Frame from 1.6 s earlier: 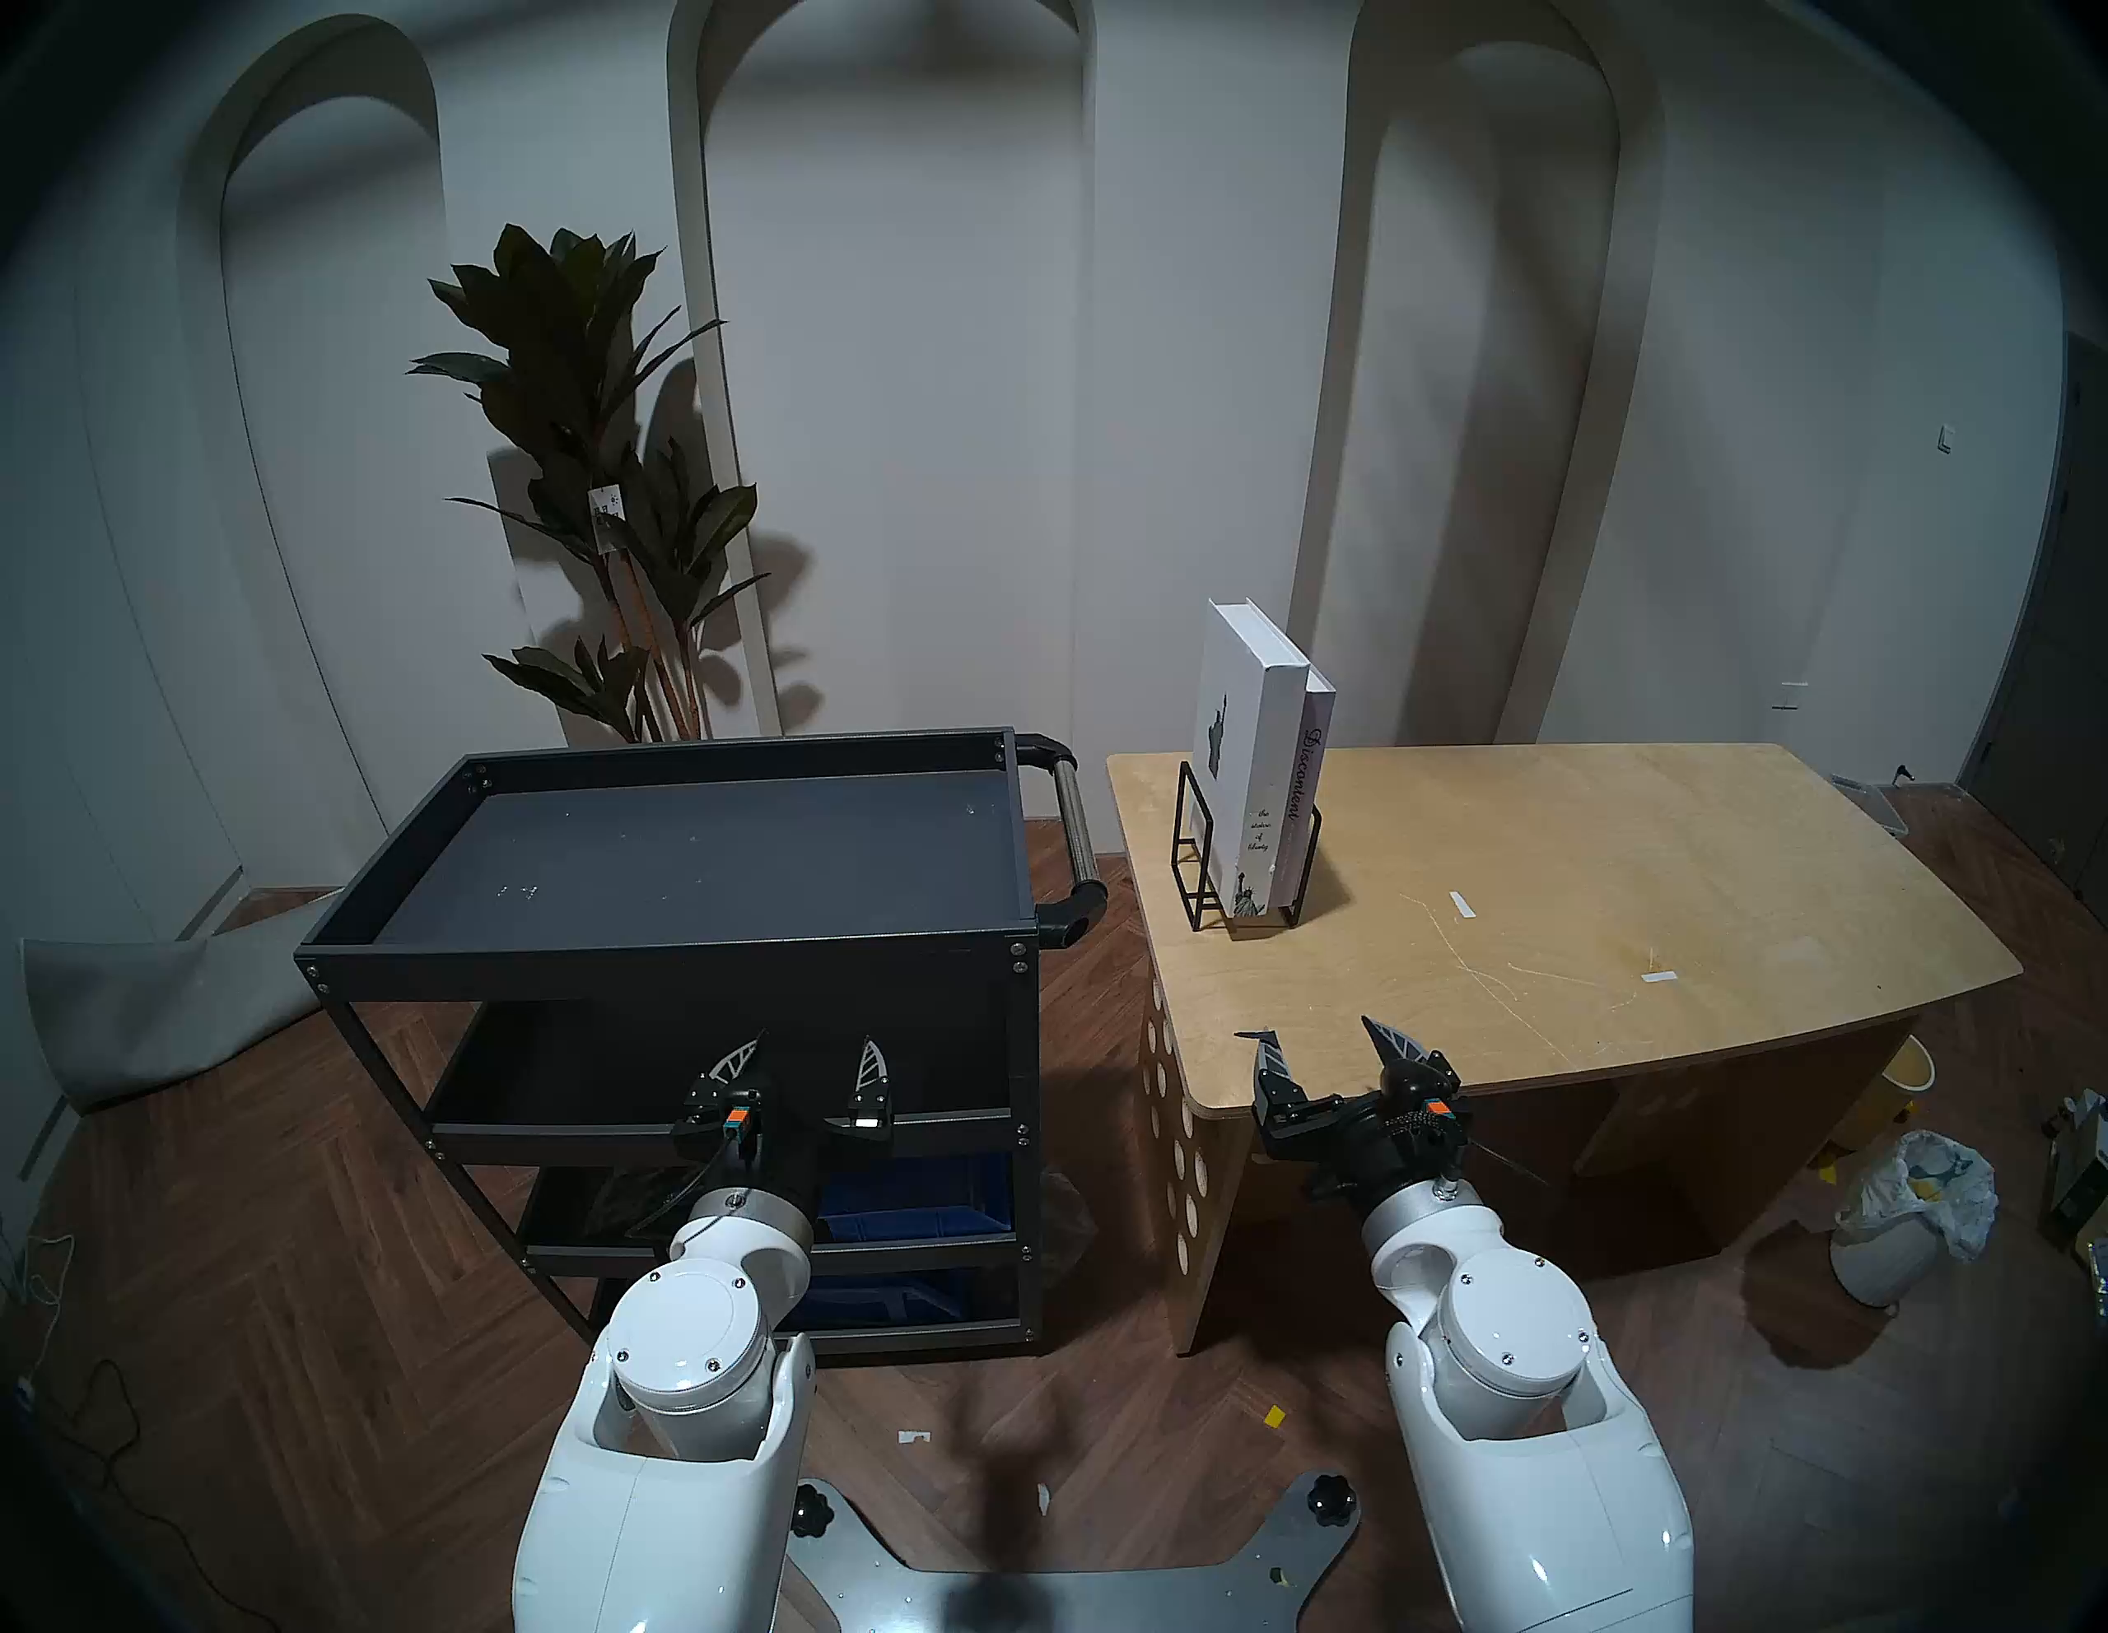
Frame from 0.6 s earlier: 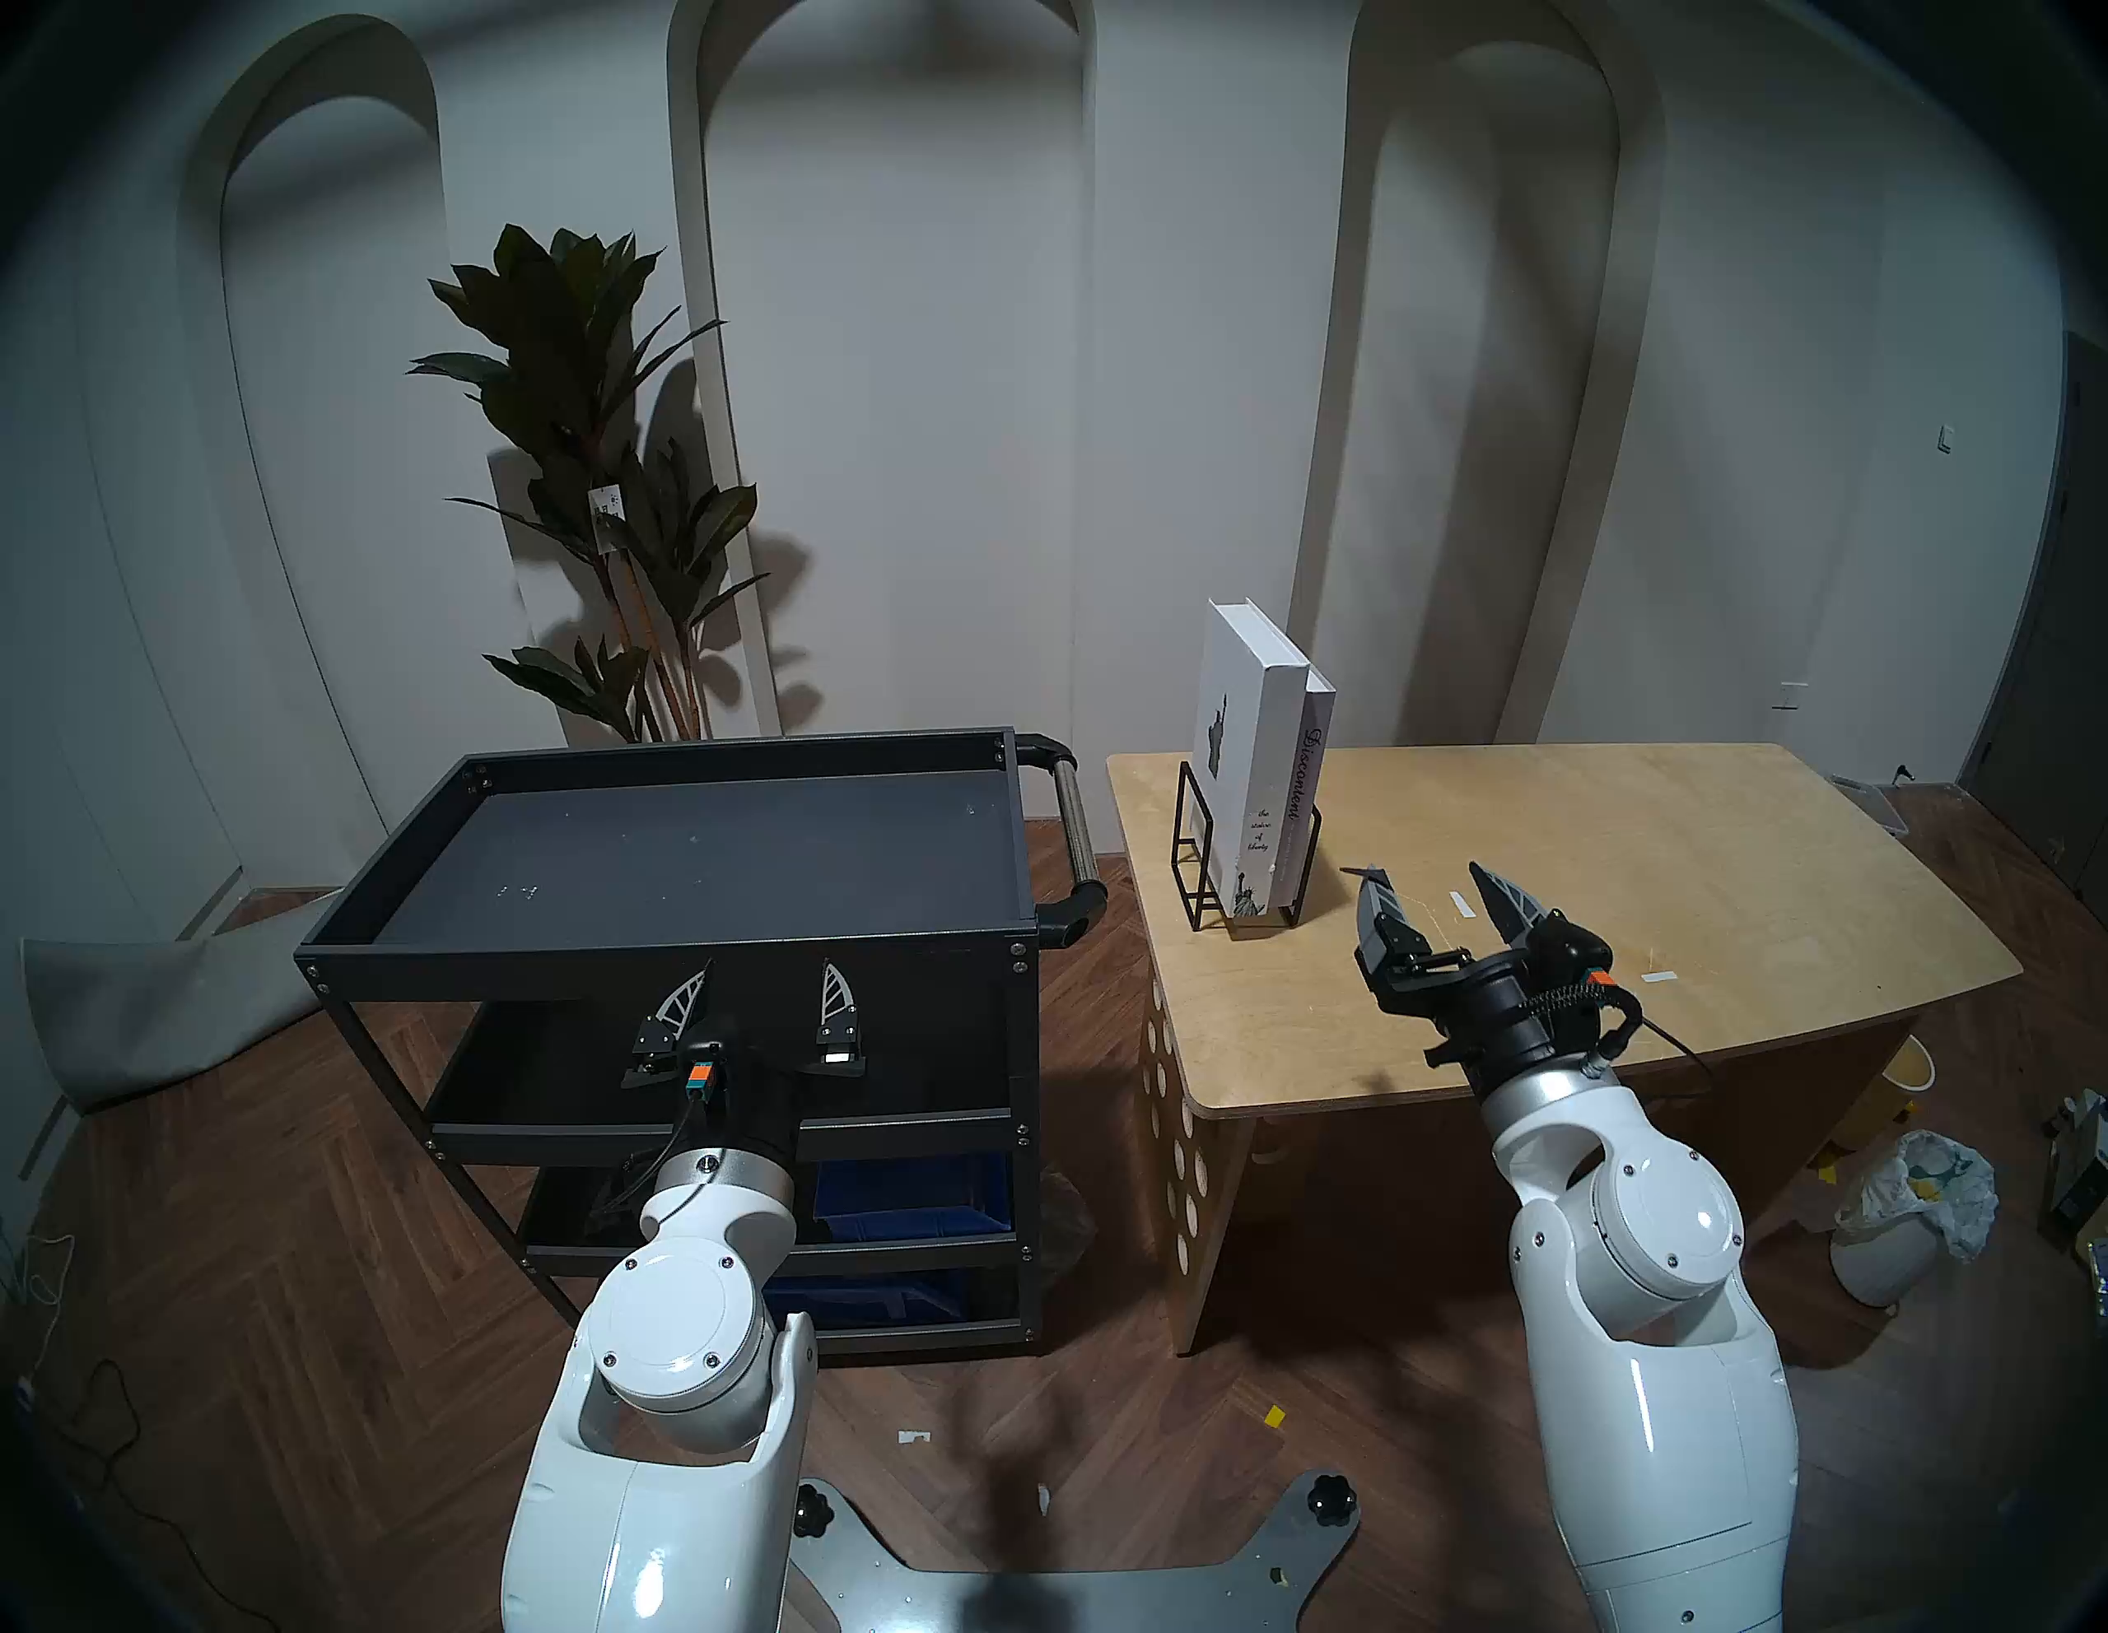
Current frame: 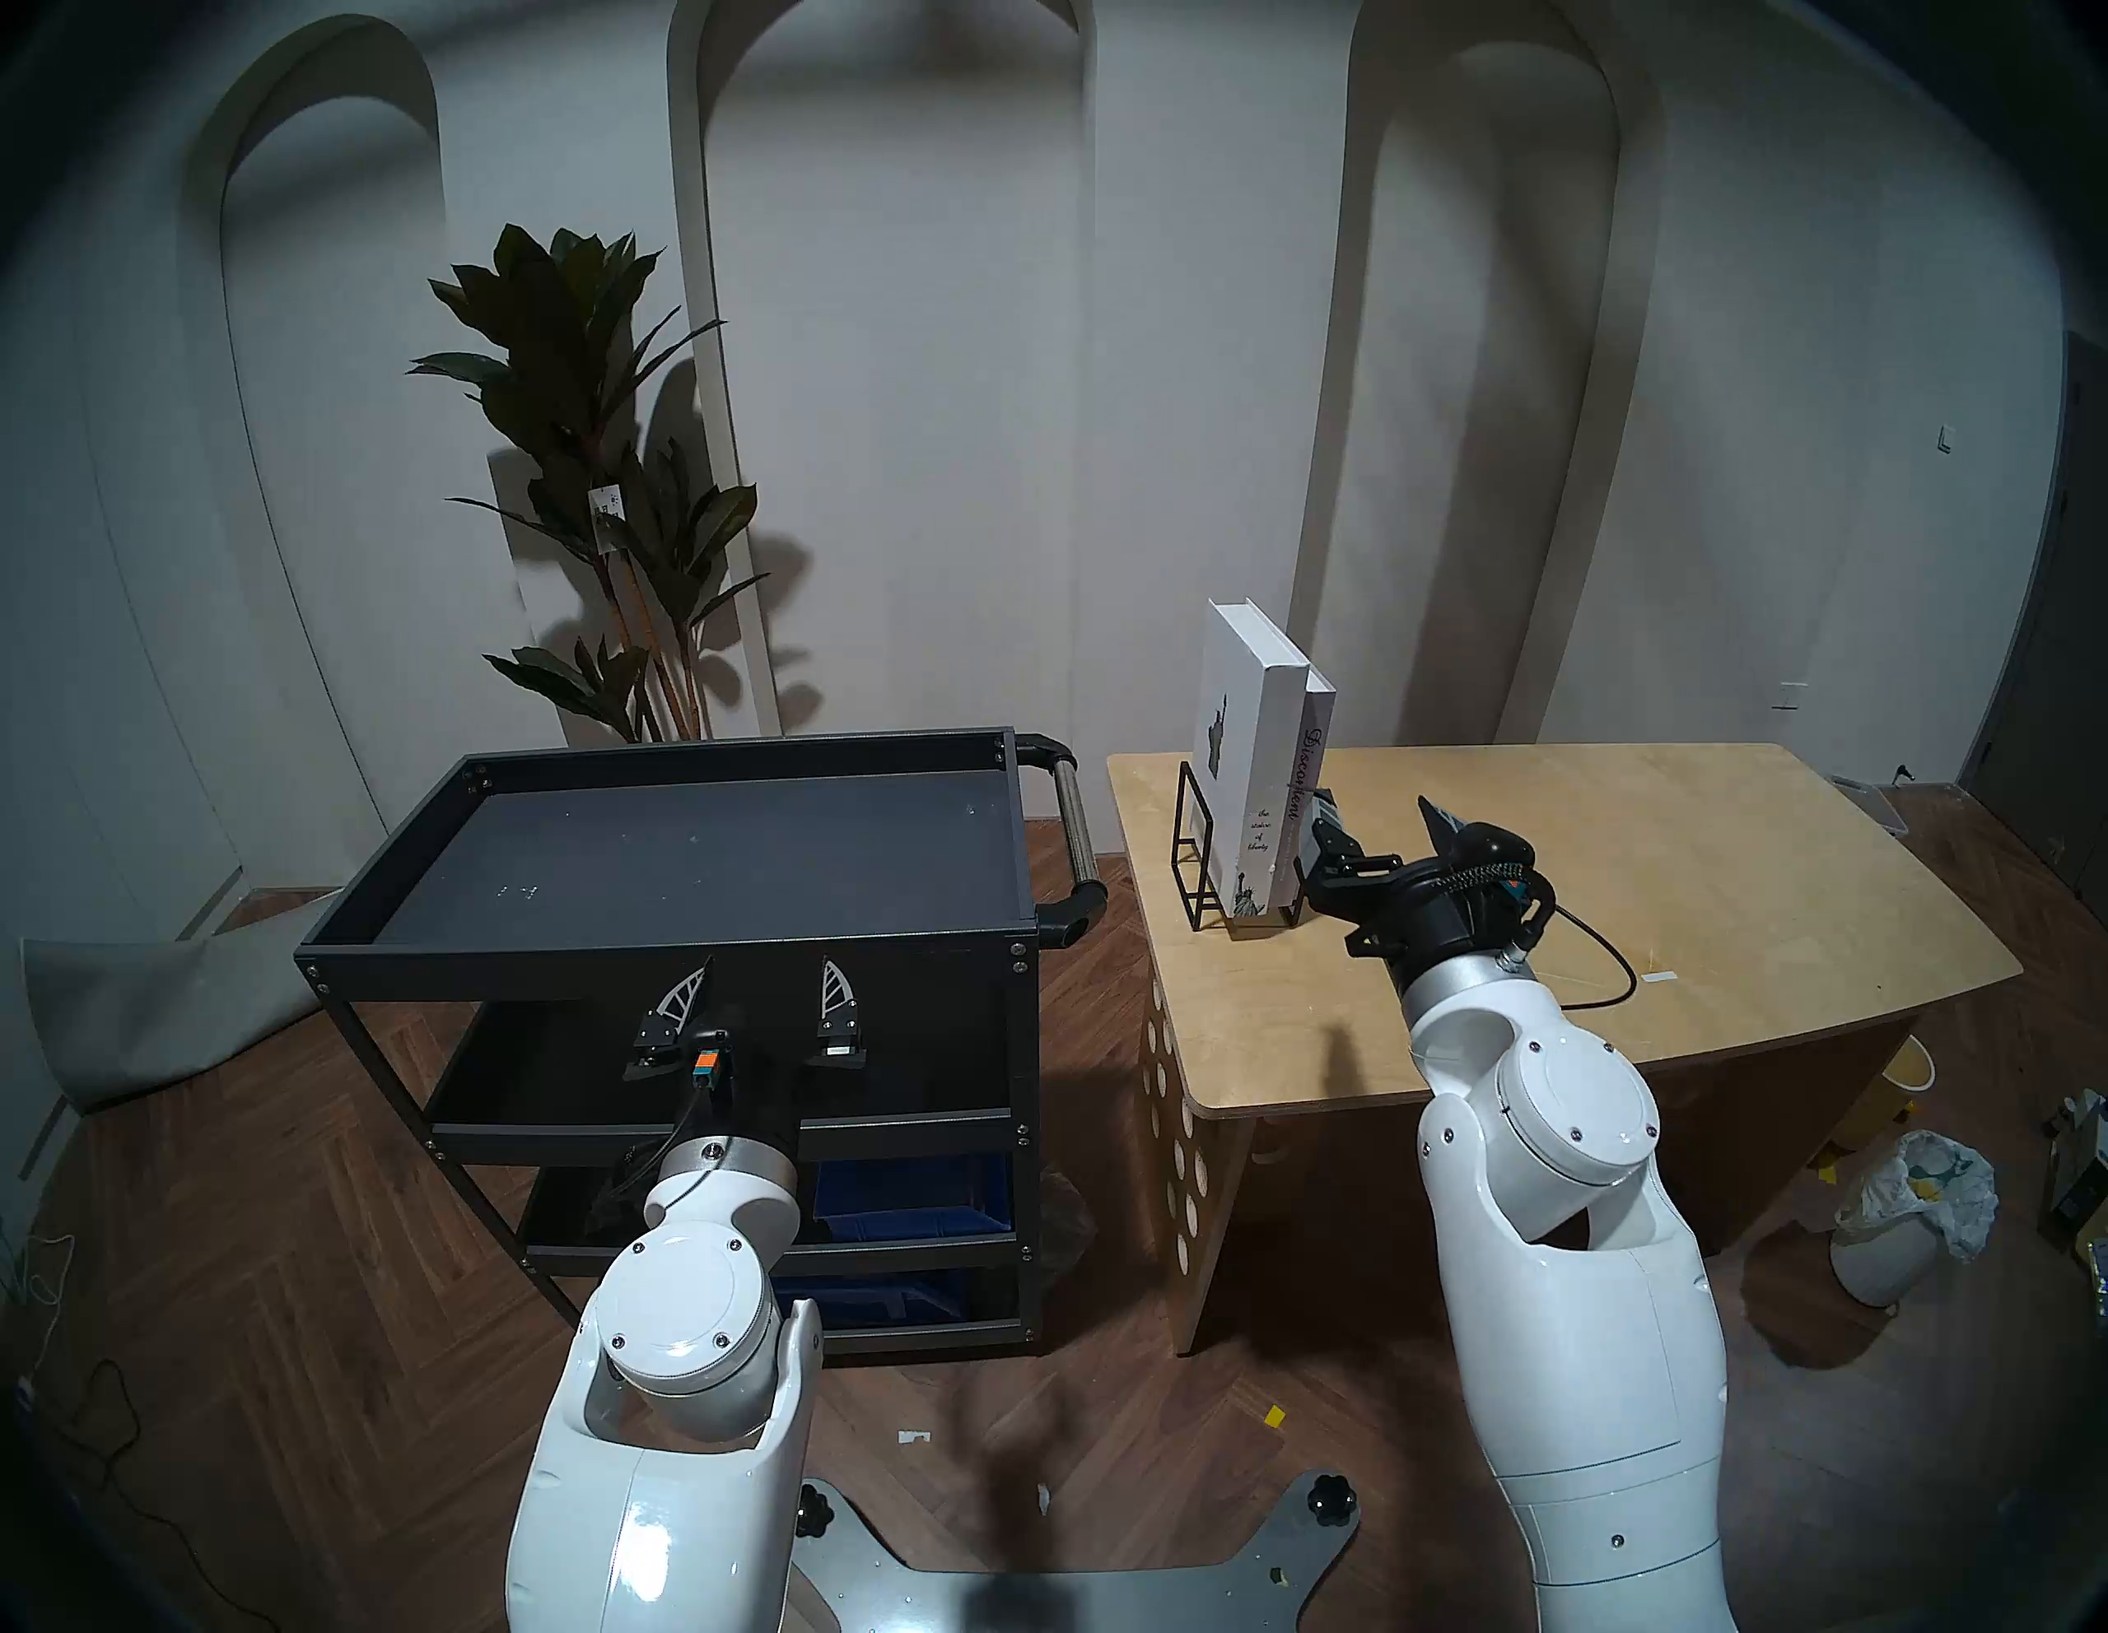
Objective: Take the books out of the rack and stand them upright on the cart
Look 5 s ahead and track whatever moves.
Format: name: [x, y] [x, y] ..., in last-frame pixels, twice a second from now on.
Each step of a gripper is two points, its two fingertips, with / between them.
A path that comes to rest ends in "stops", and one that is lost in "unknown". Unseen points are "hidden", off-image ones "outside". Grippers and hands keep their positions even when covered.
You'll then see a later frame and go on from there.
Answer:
robot's left gripper: [707, 973]/[818, 967] [692, 973]/[803, 968] [682, 974]/[793, 968] [667, 974]/[778, 966] stops
robot's right gripper: [1406, 805]/[1310, 794] [1372, 752]/[1275, 740] [1340, 710]/[1246, 699] [1323, 676]/[1229, 666] [1319, 660]/[1230, 648] [1287, 640]/[1199, 632] [1296, 630]/[1207, 622] [1296, 655]/[1209, 647] stops

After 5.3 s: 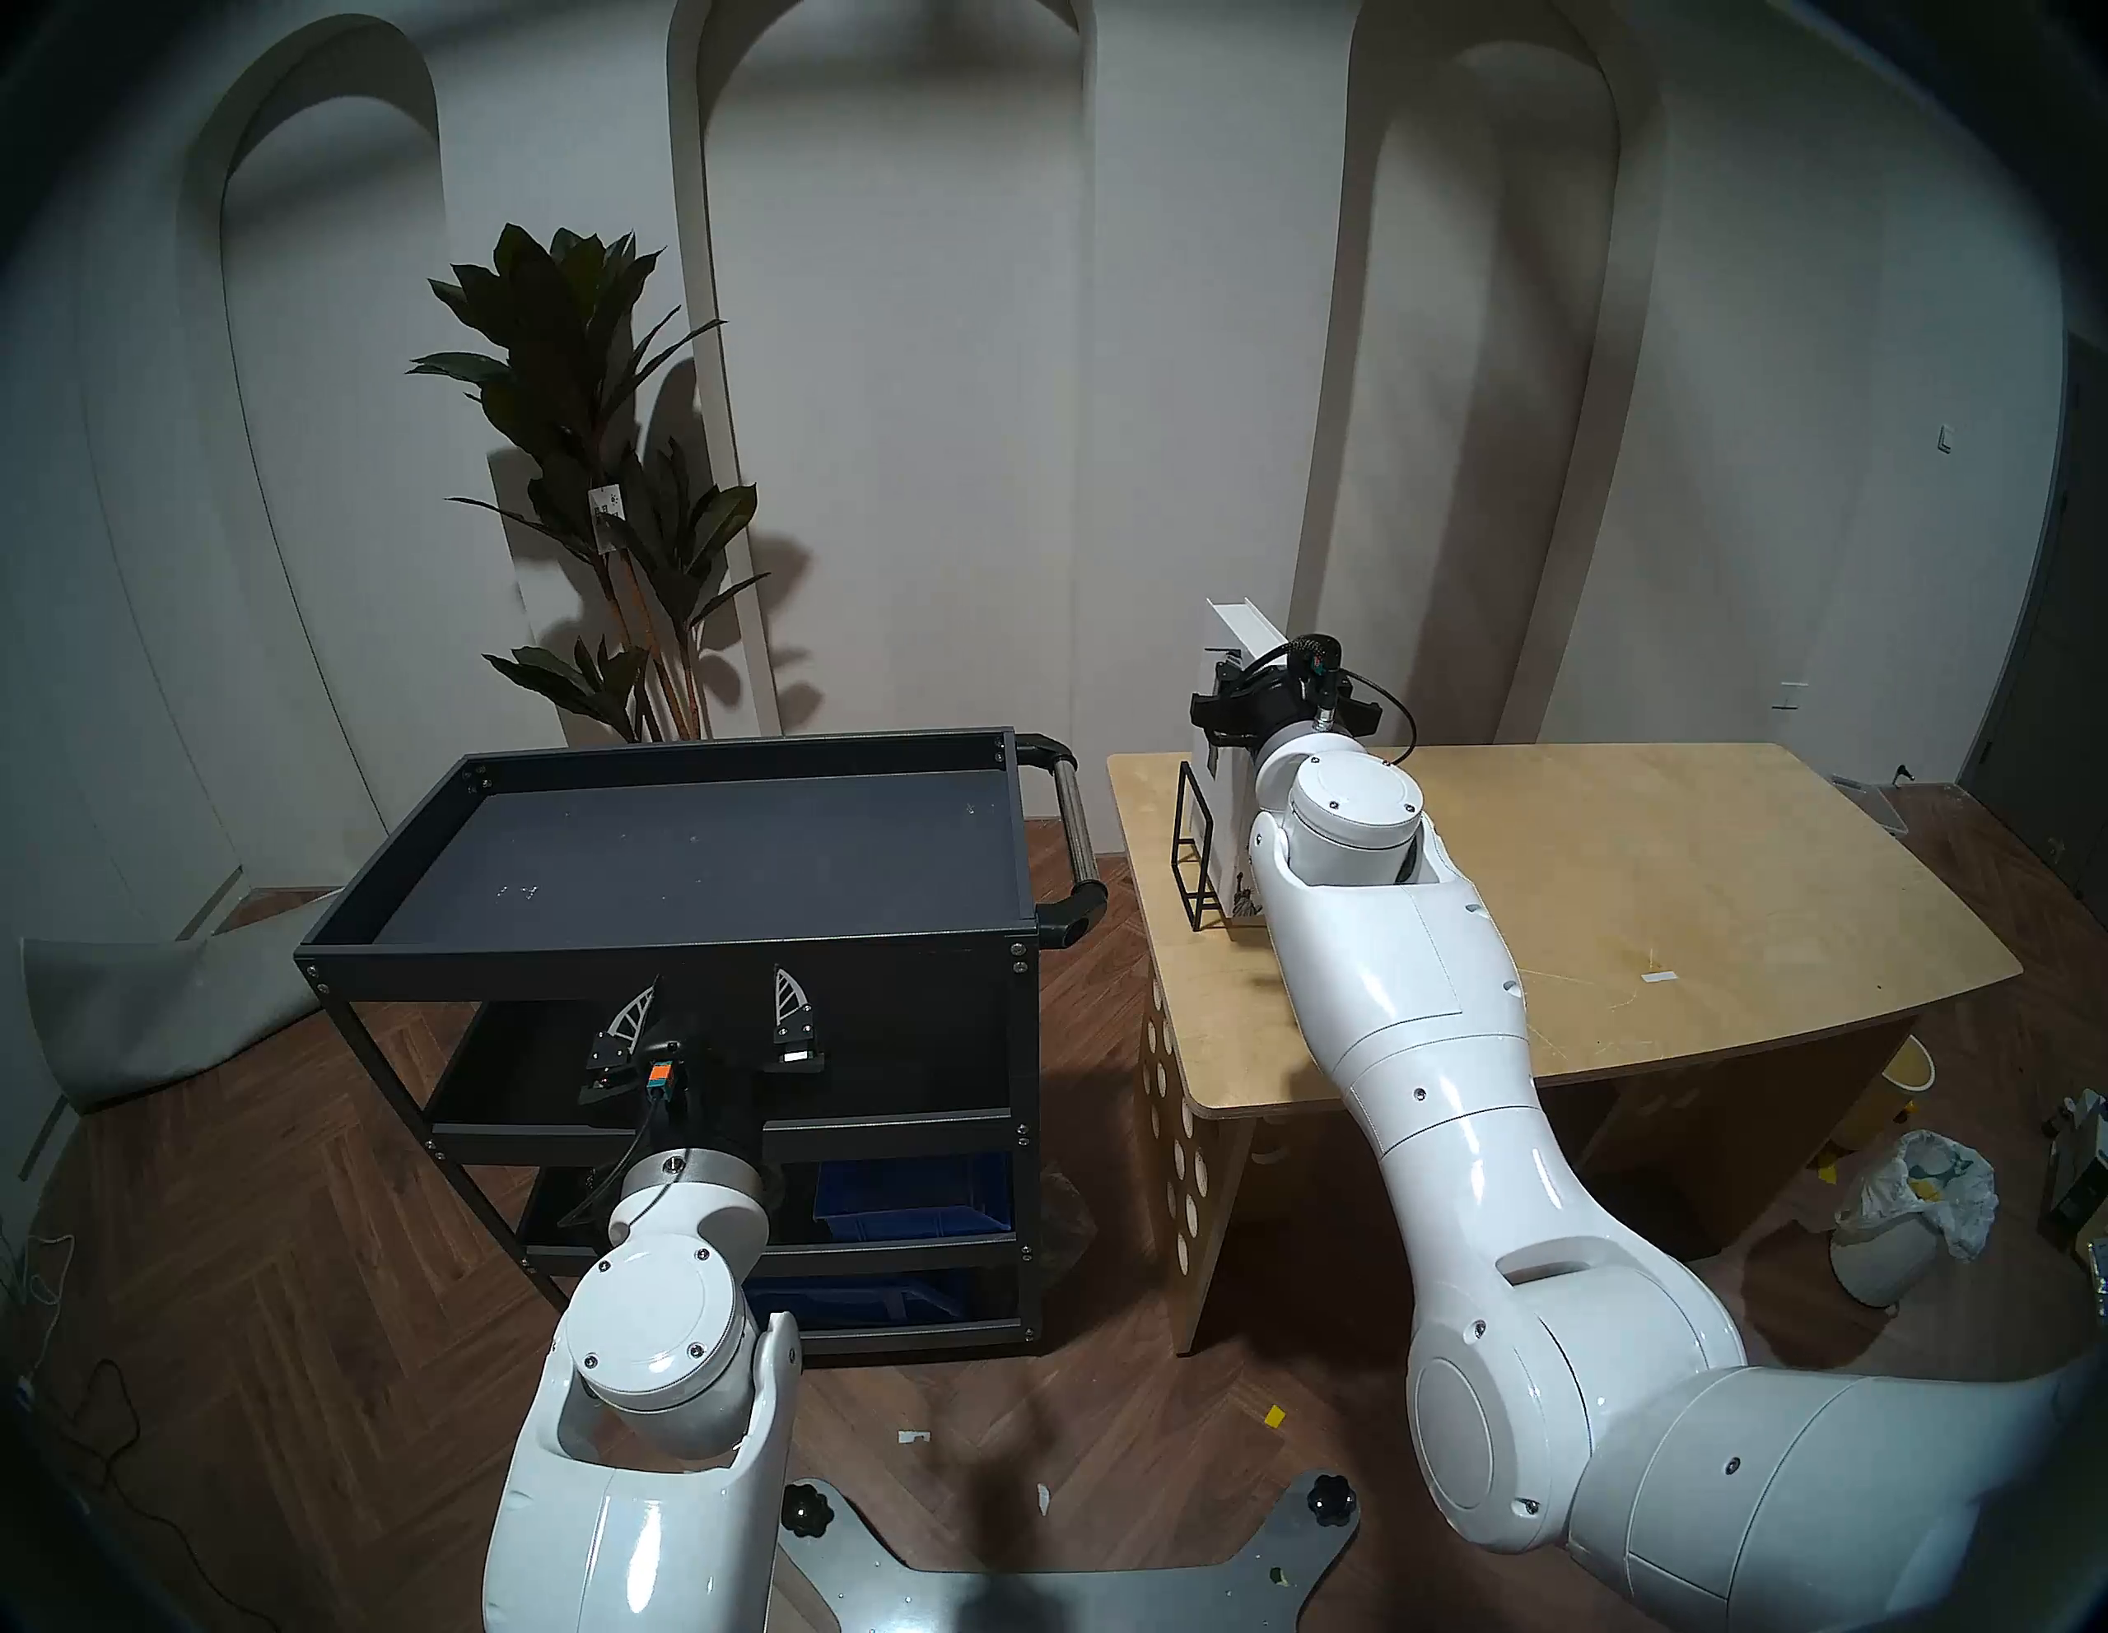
thick white book: [1245, 754] [1248, 747] [1242, 695] [1225, 635] [1209, 576] [1184, 541] [1147, 543] [1111, 522] [1074, 530] [1046, 549] [1039, 566]
robot's left gripper: [656, 990]/[768, 976] [648, 994]/[760, 978] [648, 976]/[763, 962] [674, 966]/[789, 956] [726, 905]/[843, 914] [804, 794]/[922, 825] [873, 765]/[973, 812] [911, 729]/[994, 781] [917, 673]/[1001, 724] [914, 652]/[1009, 698] [934, 649]/[1021, 695]
robot's right gripper: [1286, 653]/[1205, 648] [1269, 649]/[1226, 646] [1271, 597]/[1234, 592] [1300, 494]/[1261, 487] [1317, 380]/[1277, 365] [1277, 461]/[1245, 437] [1257, 490]/[1233, 460] [1245, 472]/[1224, 439] [1210, 484]/[1190, 451] [1183, 513]/[1165, 480] [1185, 534]/[1167, 499]

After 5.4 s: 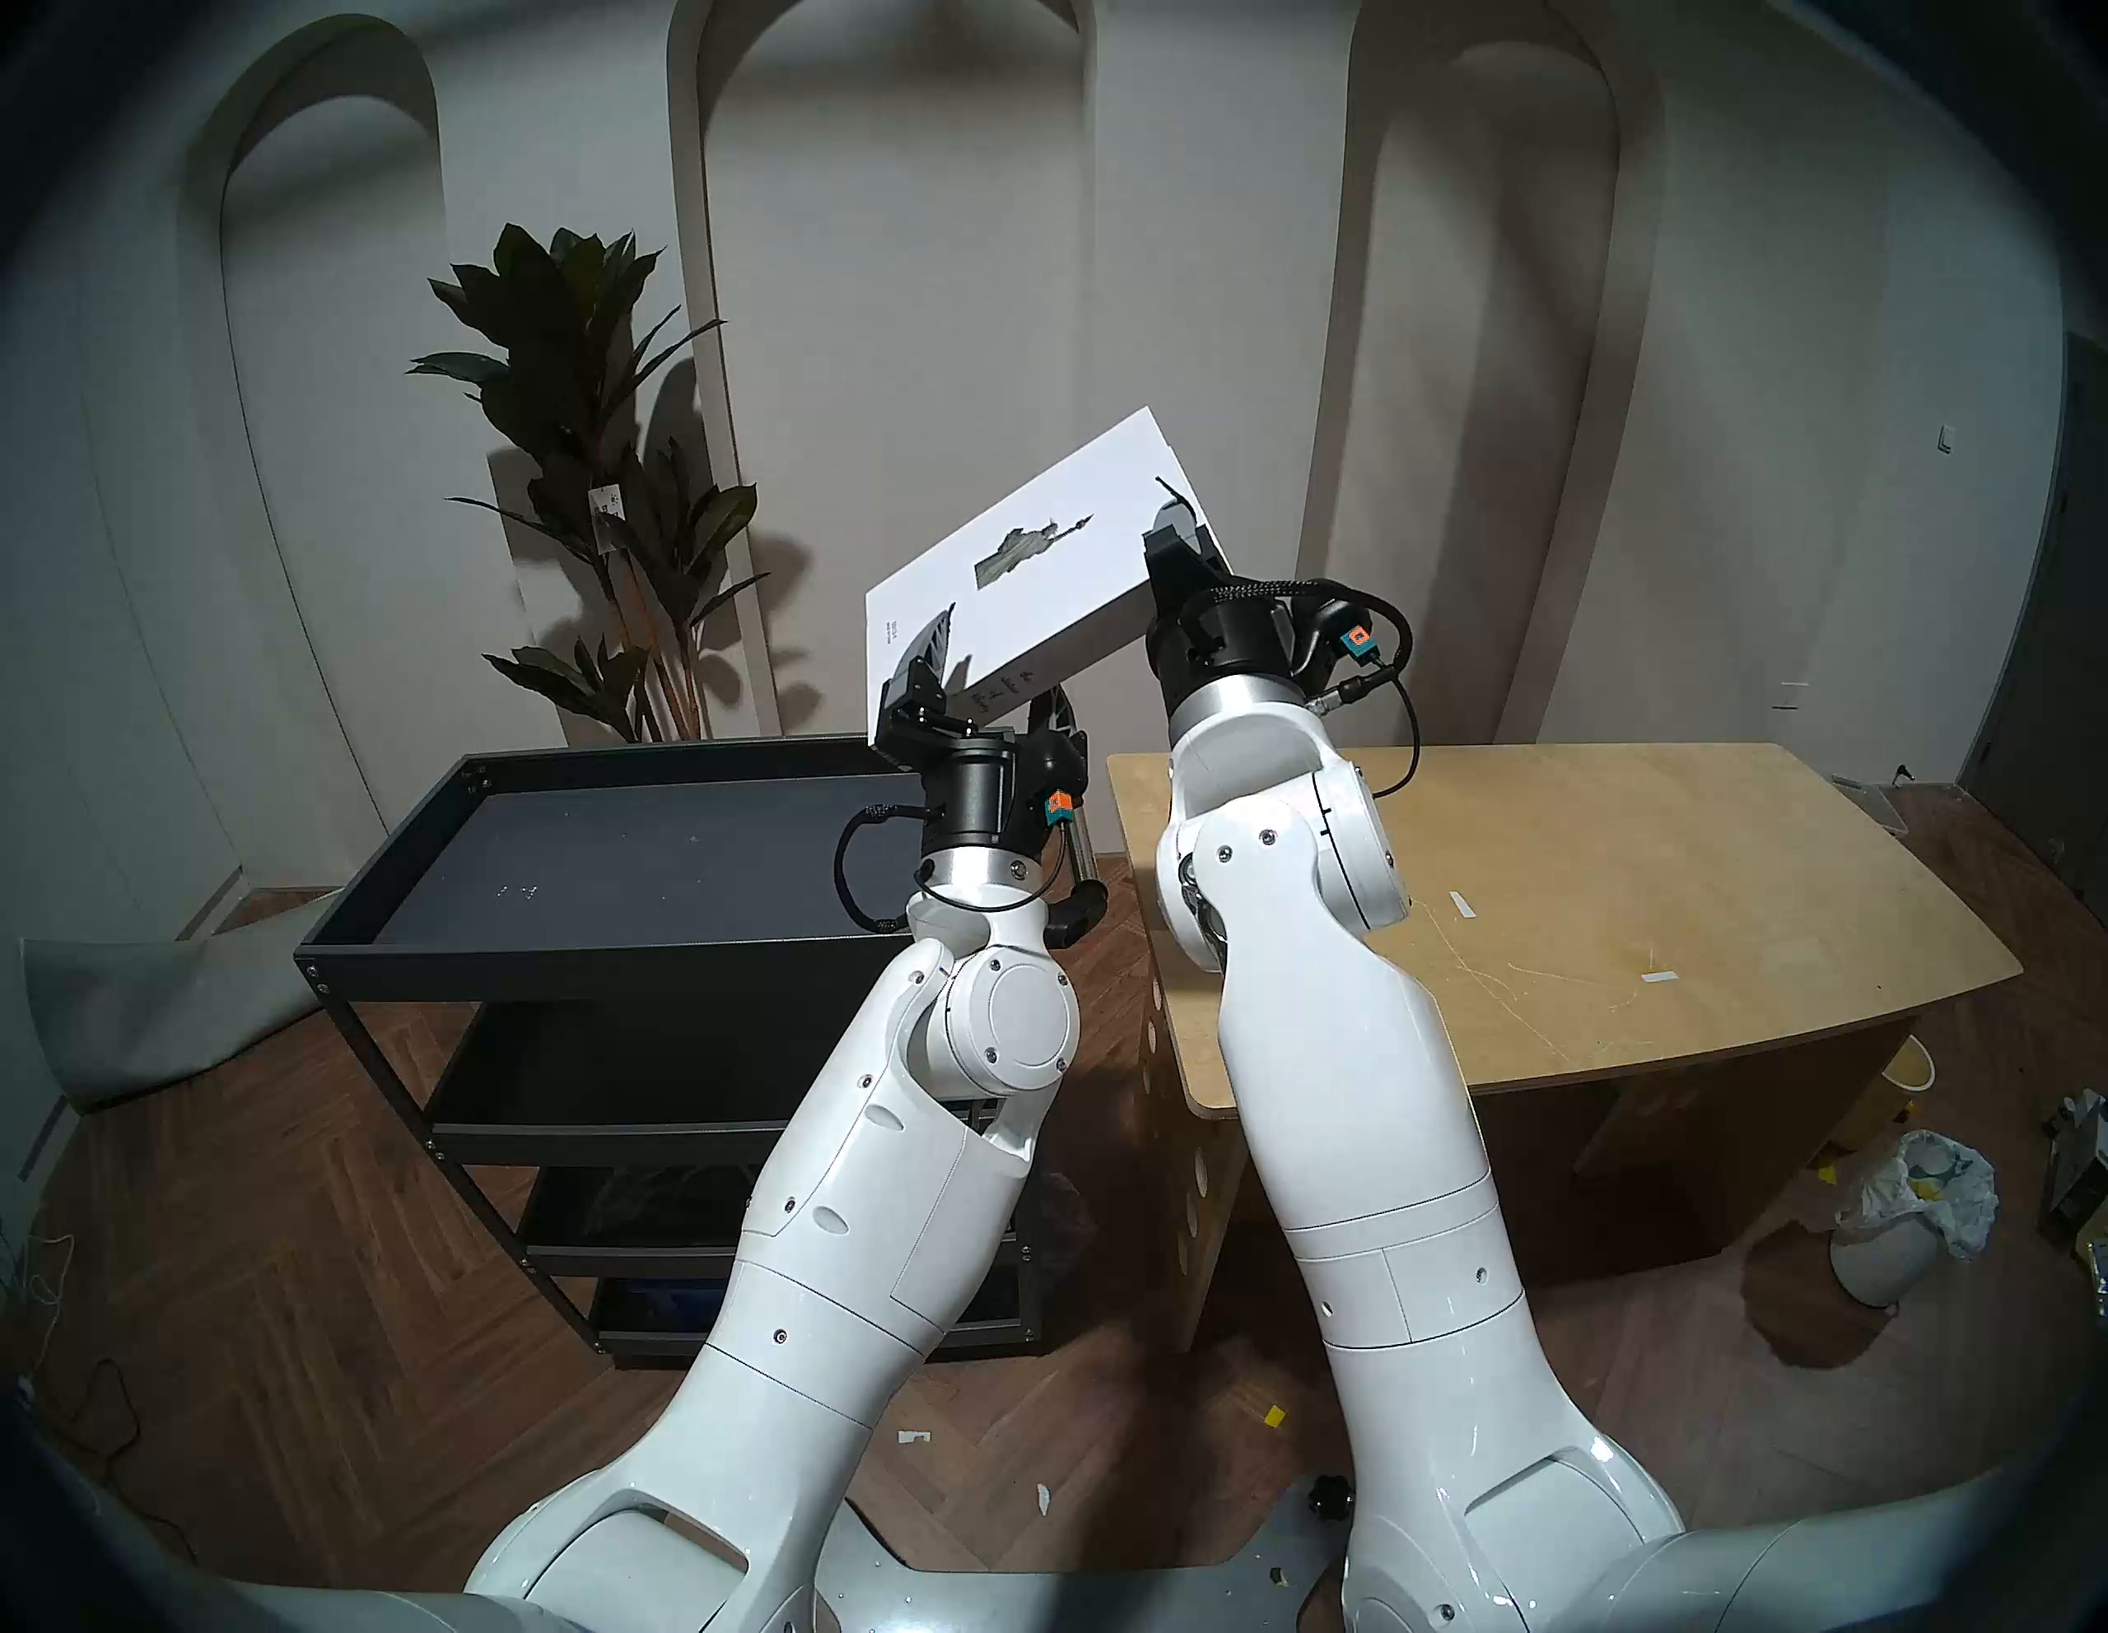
thick white book: [1038, 579] [1043, 586] [1049, 593] [1054, 599] [1023, 607] [991, 614] [886, 614] [785, 619] [771, 650] [756, 671] [740, 691]
robot's left gripper: [938, 617]/[1031, 662] [962, 610]/[1057, 659] [989, 644]/[1070, 694] [1002, 648]/[1036, 670] [1007, 659]/[1039, 679] [945, 681]/[981, 696] [852, 694]/[889, 700] [739, 686]/[775, 686] [744, 726]/[779, 726] [734, 706]/[767, 708] [713, 733]/[745, 730]
robot's right gripper: [1177, 542]/[1159, 508] [1178, 551]/[1160, 517] [1175, 561]/[1157, 528] [1174, 558]/[1155, 526] [1211, 550]/[1159, 468] [1362, 417]/[1303, 319] [1632, 287]/[1572, 169] [1800, 378]/[1728, 277] [1630, 571]/[1525, 536] [1624, 612]/[1517, 584] [1629, 608]/[1522, 578]

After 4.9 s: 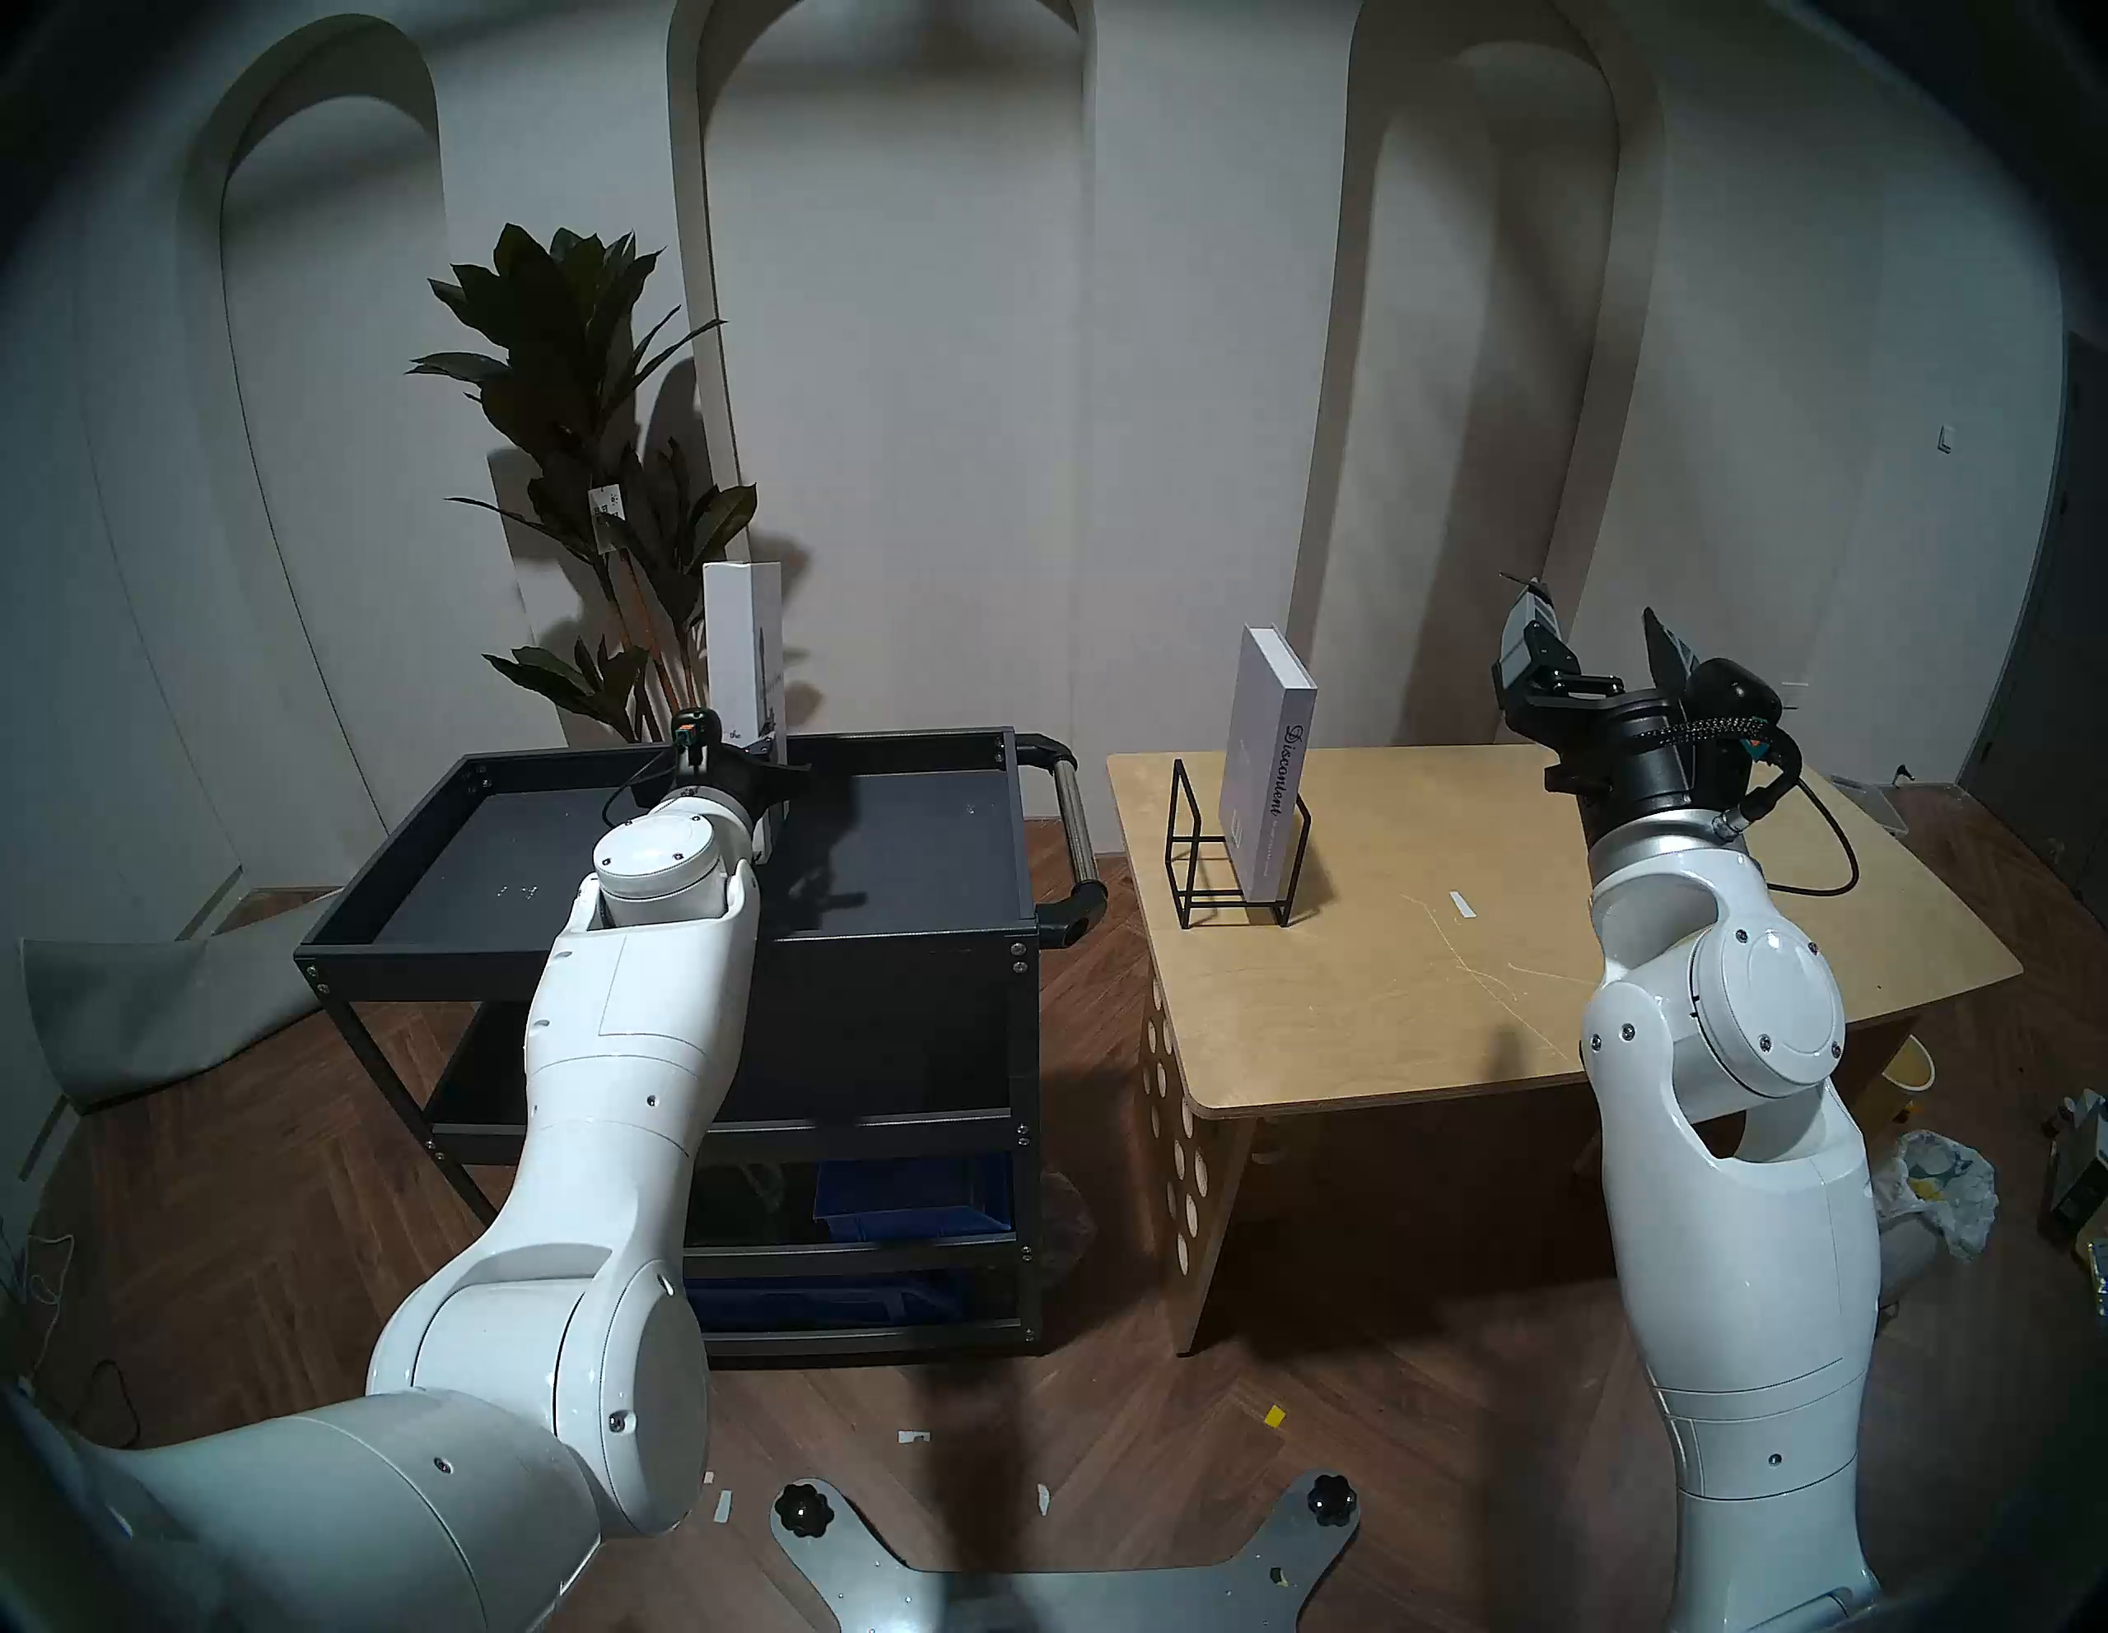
thick white book: [744, 688] [725, 701] [722, 722] [722, 729] [718, 731] [715, 734] [702, 737] stops
robot's left gripper: [716, 735]/[748, 732] [704, 731]/[735, 727] [697, 770]/[729, 768] [701, 799]/[733, 798] [697, 798]/[728, 798] [691, 799]/[727, 799] [677, 806]/[721, 805] [664, 821]/[738, 820] [646, 794]/[732, 791] [621, 760]/[714, 755] [581, 756]/[680, 745]
robot's right gripper: [1626, 608]/[1519, 579] [1638, 613]/[1534, 580] [1628, 626]/[1529, 593] [1622, 627]/[1524, 595] [1620, 627]/[1522, 597] [1614, 631]/[1516, 601] [1612, 629]/[1513, 598] [1609, 627]/[1510, 596] [1600, 628]/[1502, 598] [1551, 668]/[1457, 643] [1477, 696]/[1384, 677]

